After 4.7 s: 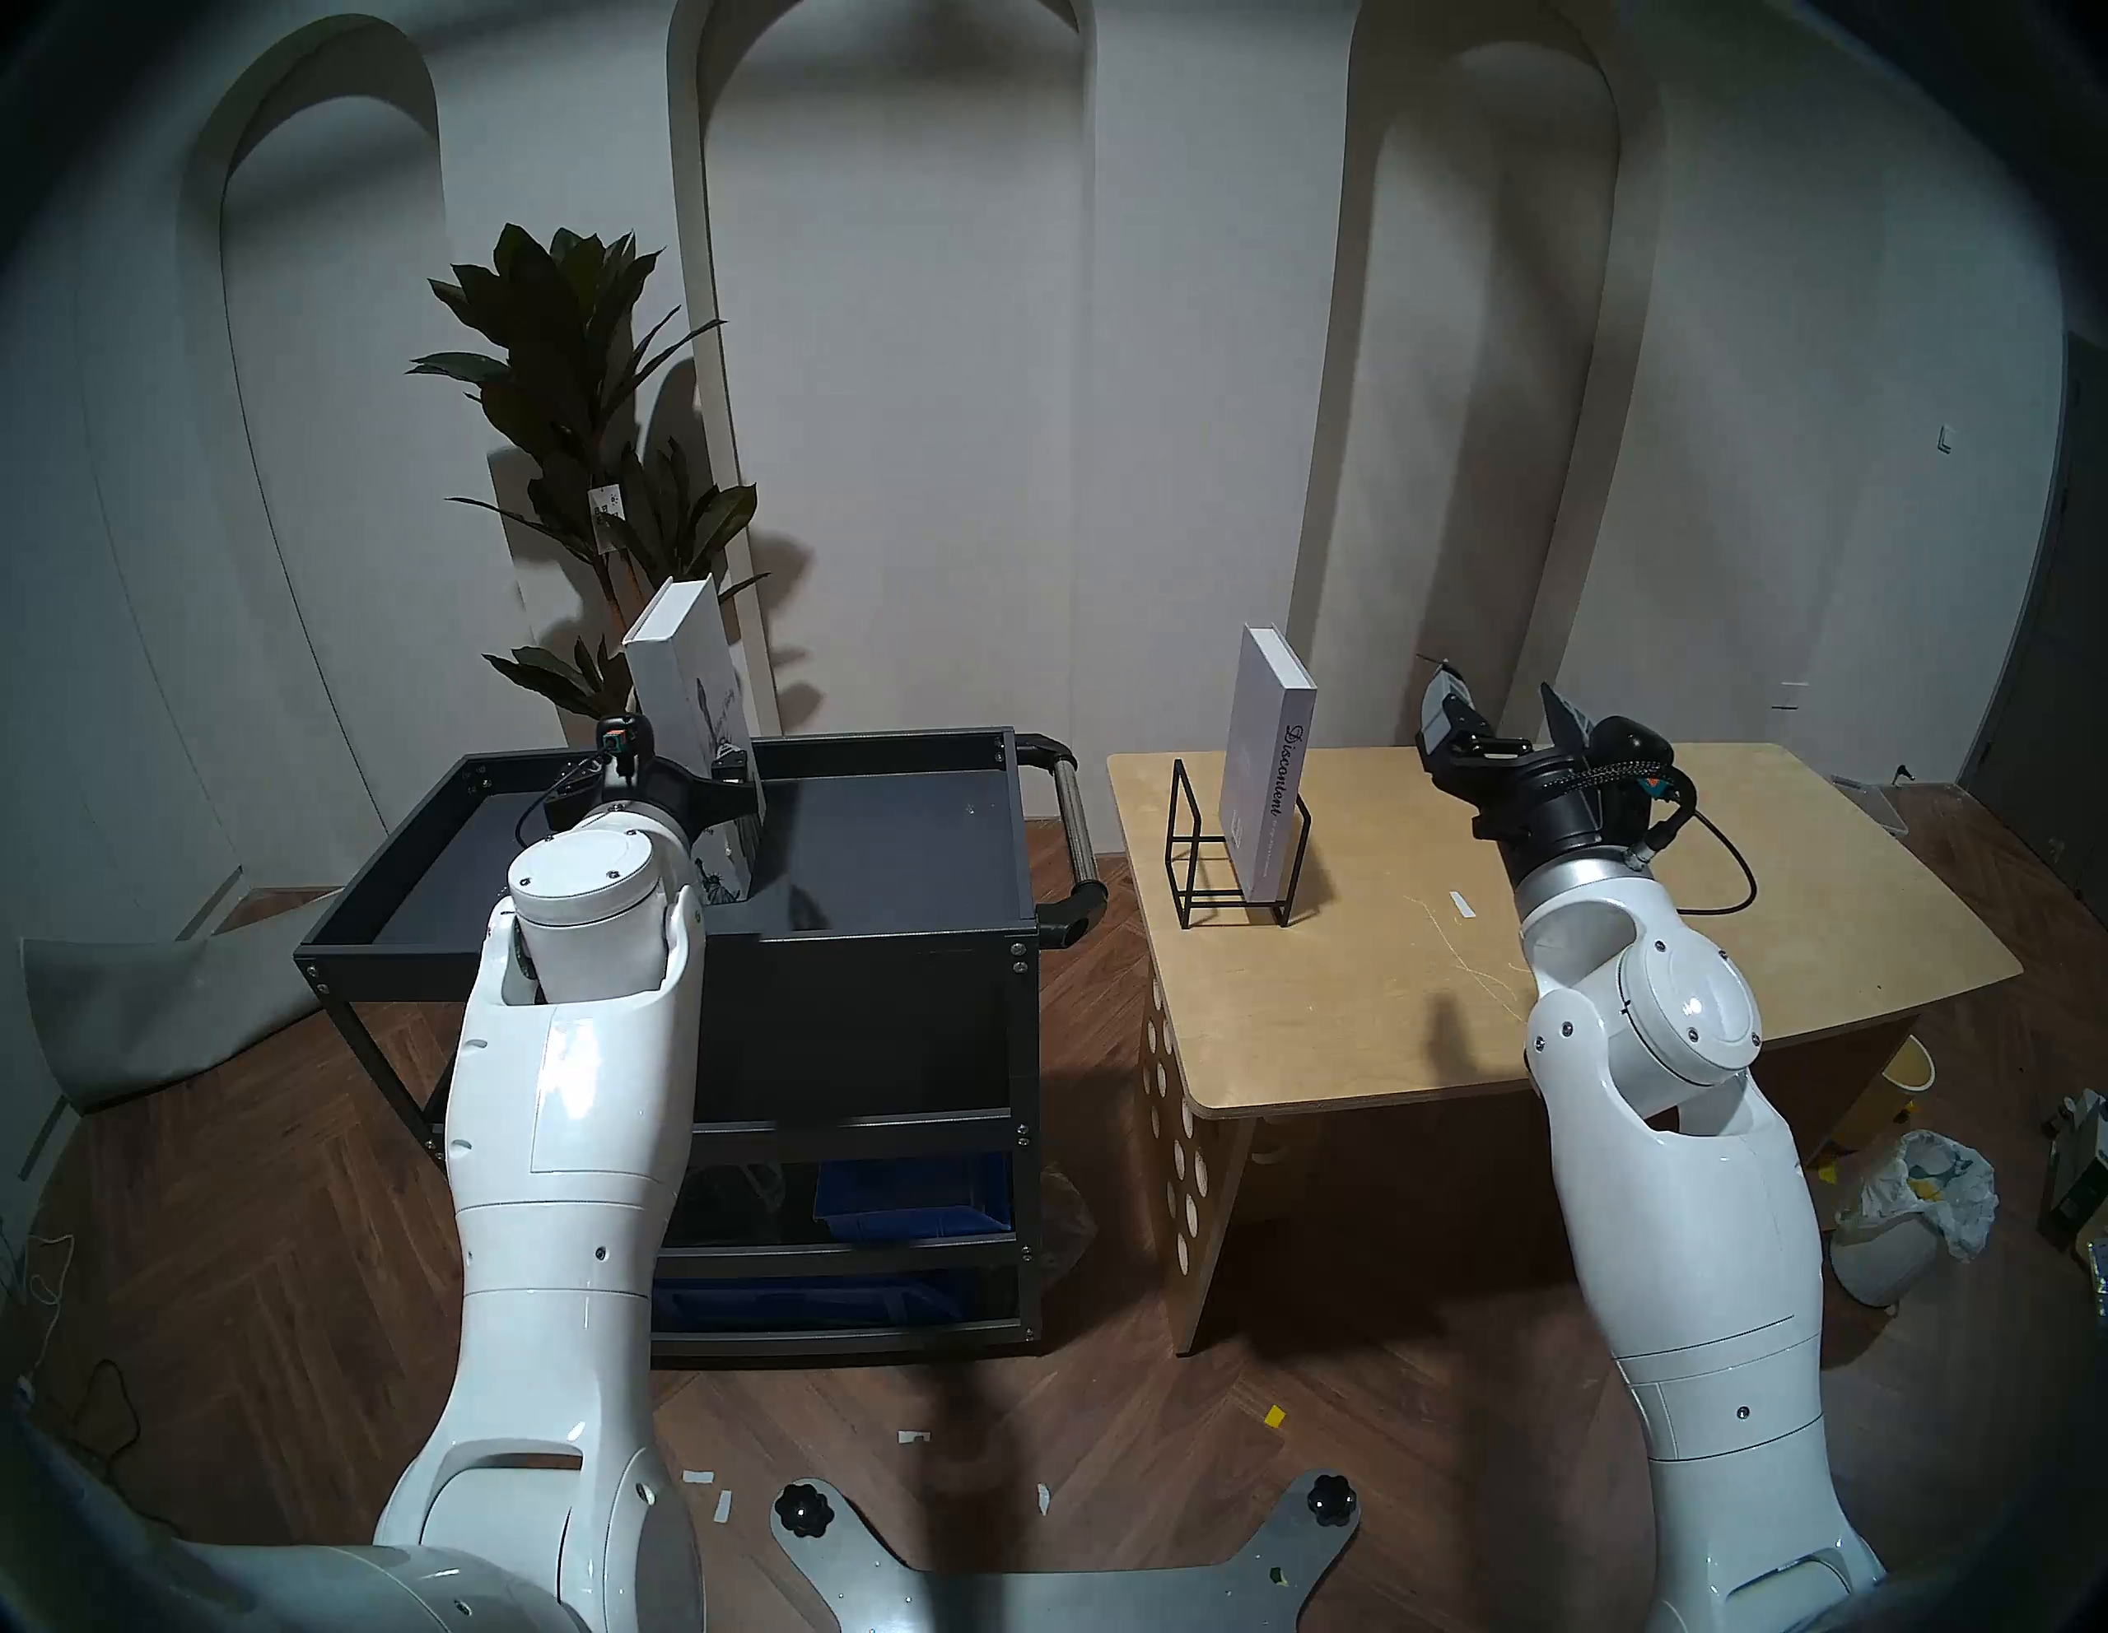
lavender book: [1268, 770] [1268, 770] [1268, 770] [1268, 770] [1268, 770] [1268, 770] [1268, 770] [1265, 770] [1268, 764] [1274, 702] [1275, 585]
robot's left gripper: [611, 755]/[706, 748] [572, 750]/[673, 738] [554, 766]/[660, 757] [568, 814]/[676, 811] [590, 831]/[699, 832] [590, 828]/[699, 831] [588, 830]/[697, 832] [610, 831]/[719, 833] [626, 821]/[734, 824] [634, 805]/[742, 809] [710, 783]/[819, 801]
robot's right gripper: [1520, 684]/[1428, 662] [1462, 708]/[1369, 690] [1390, 731]/[1301, 718] [1346, 711]/[1259, 700] [1316, 704]/[1232, 694] [1295, 693]/[1214, 685] [1286, 676]/[1206, 668] [1291, 667]/[1219, 658] [1290, 664]/[1250, 657] [1300, 606]/[1267, 600] [1325, 494]/[1291, 484]

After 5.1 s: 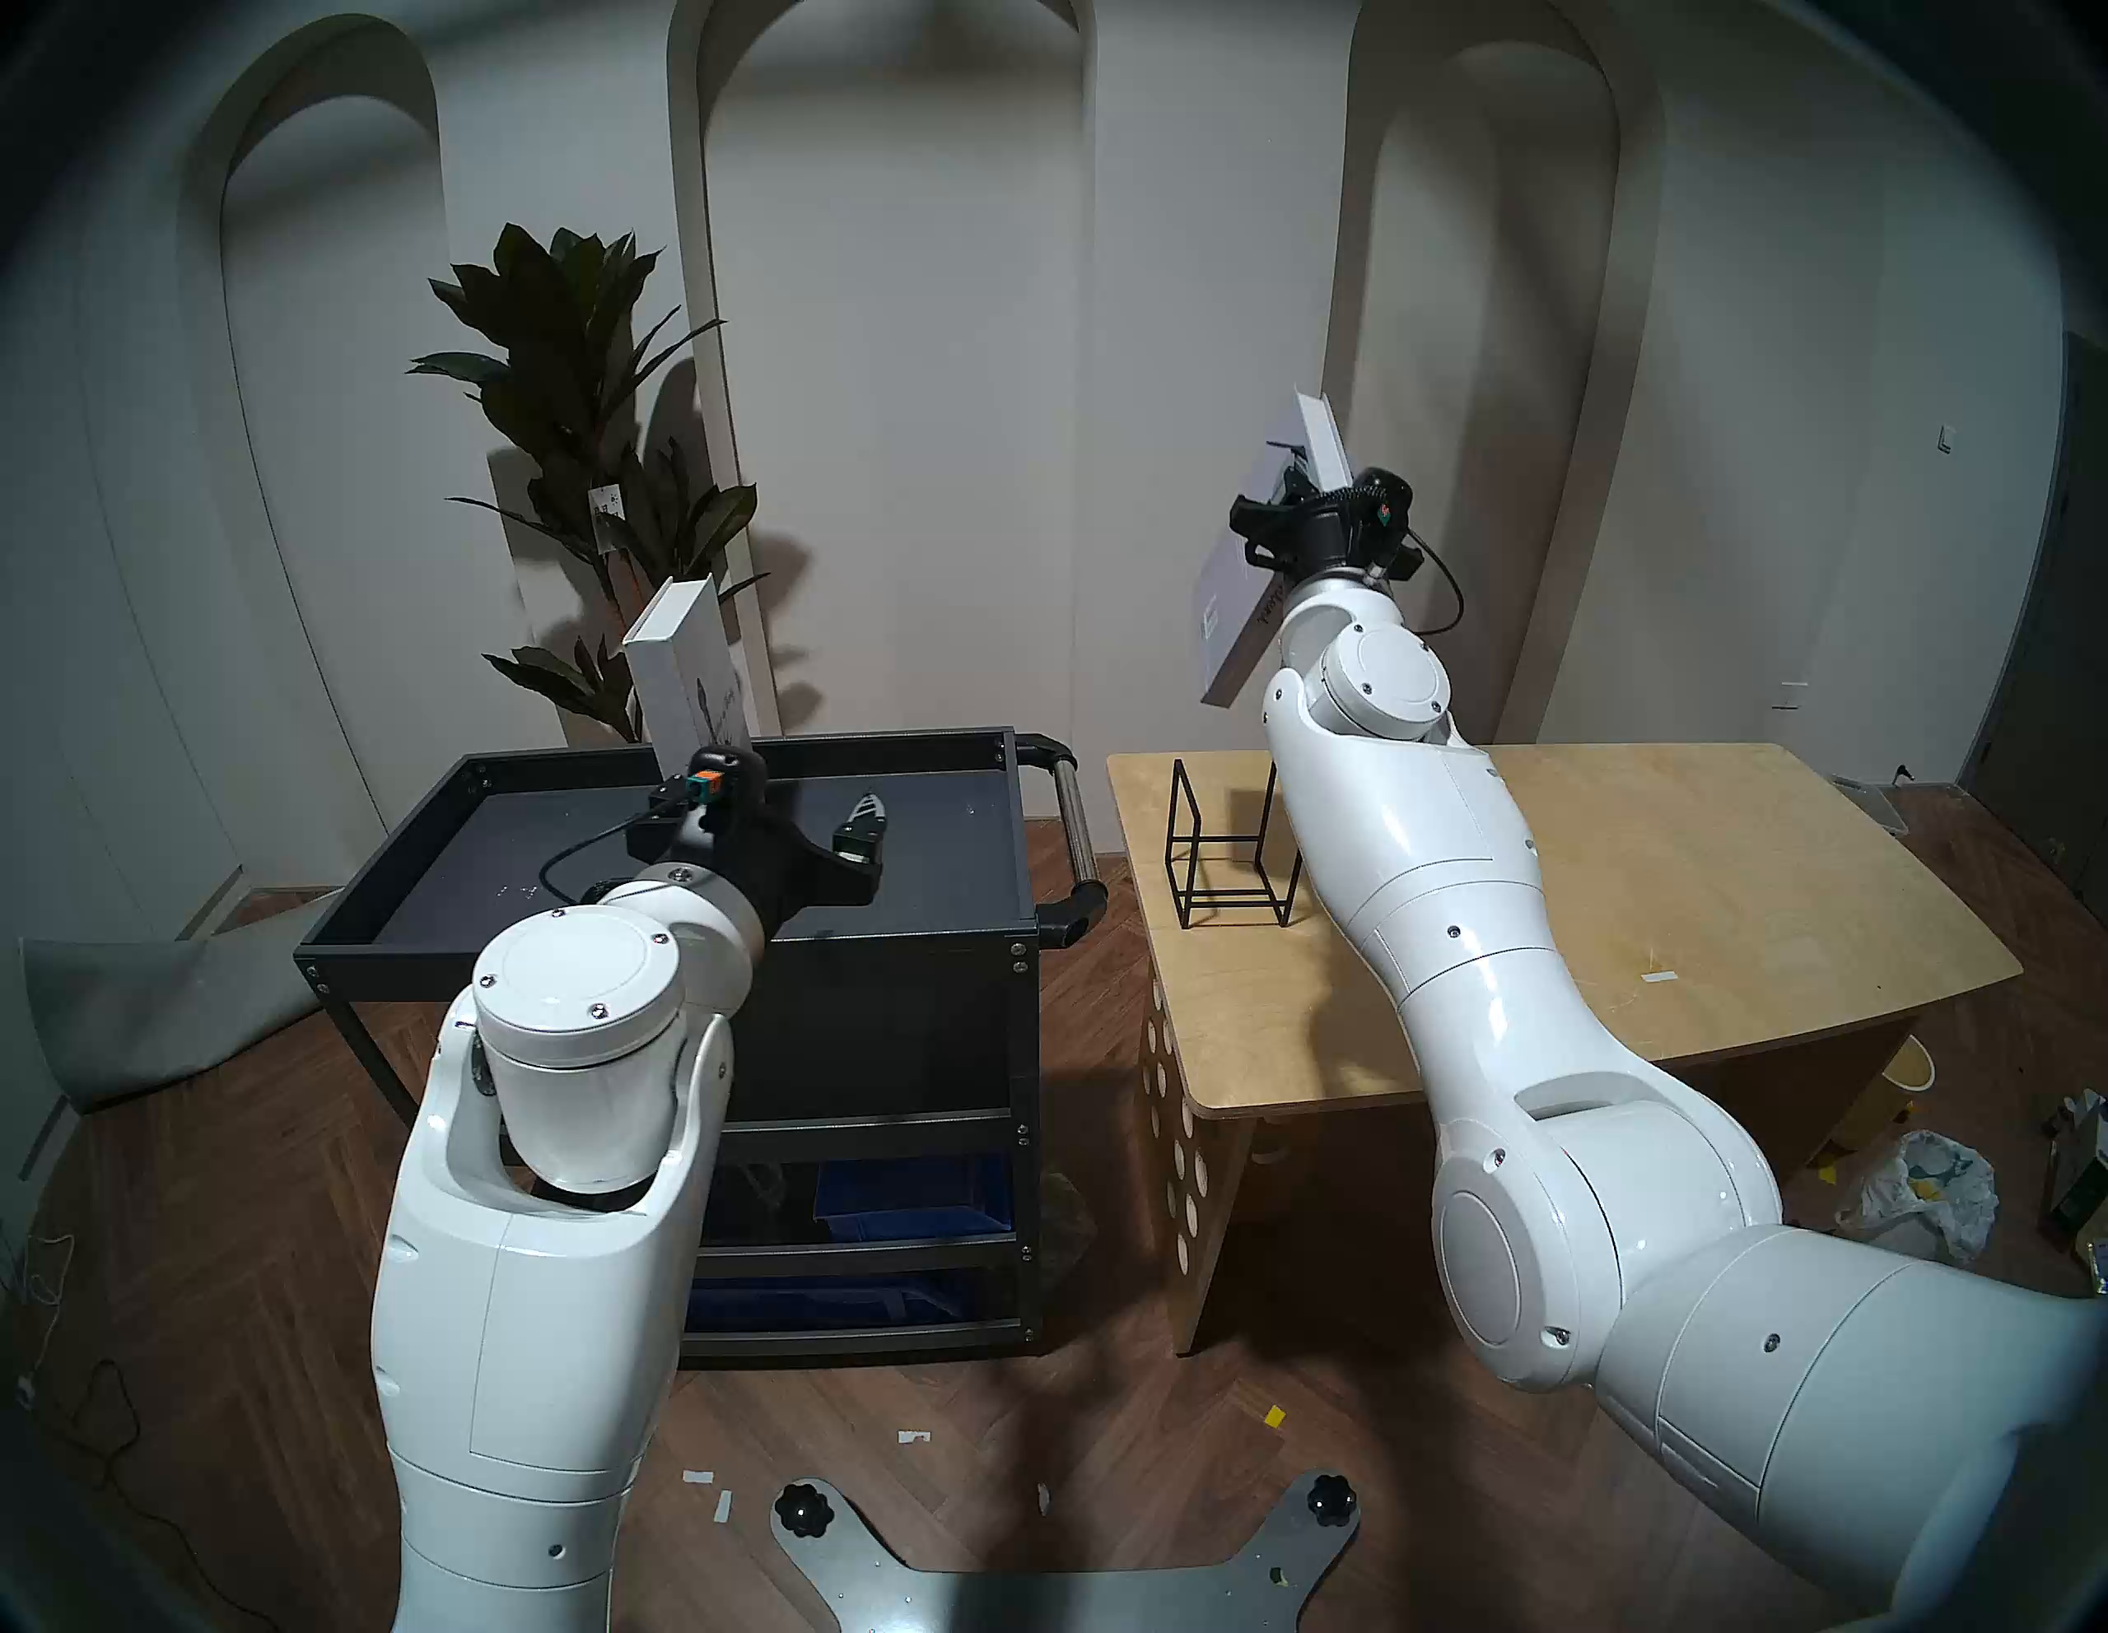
lavender book: [1275, 553] [1268, 464] [1298, 527] [1248, 547] [1196, 574] [1151, 568] [1129, 579] [1122, 581] [1112, 587] stops
robot's left gripper: [742, 776]/[852, 798] [832, 744]/[940, 788] [904, 728]/[997, 786] [988, 696]/[1067, 760] [1025, 640]/[1098, 704] [1036, 655]/[1093, 719] [1014, 606]/[1080, 666] [1018, 591]/[1093, 649] [1014, 612]/[1094, 669] [1034, 632]/[1099, 686] [1050, 653]/[1074, 674]
robot's right gripper: [1317, 460]/[1282, 449] [1342, 378]/[1312, 356] [1403, 472]/[1387, 442] [1365, 515]/[1361, 483] [1317, 548]/[1315, 516] [1254, 526]/[1245, 497] [1218, 534]/[1202, 507] [1228, 551]/[1210, 522] [1213, 554]/[1195, 525] stops

